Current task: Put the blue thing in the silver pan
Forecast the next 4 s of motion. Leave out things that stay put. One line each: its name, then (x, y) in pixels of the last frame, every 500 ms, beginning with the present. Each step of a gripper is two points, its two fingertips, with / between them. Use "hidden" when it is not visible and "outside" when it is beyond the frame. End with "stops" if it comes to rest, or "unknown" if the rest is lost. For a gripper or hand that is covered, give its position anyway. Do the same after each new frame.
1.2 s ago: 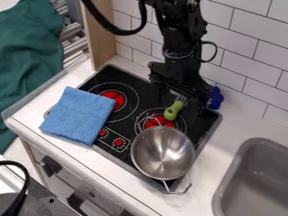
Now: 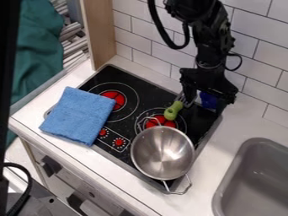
blue bumpy toy: (211, 97) (212, 98) (212, 98) (214, 93) (211, 88) (197, 103) (183, 128) (168, 146) (161, 150)
black robot gripper: (189, 101)/(219, 115) (194, 101)/(222, 113) (198, 101)/(224, 113) (199, 96)/(225, 109) (195, 90)/(223, 106) (179, 104)/(209, 122) (166, 129)/(195, 149) (154, 138)/(185, 159) (157, 132)/(190, 152)

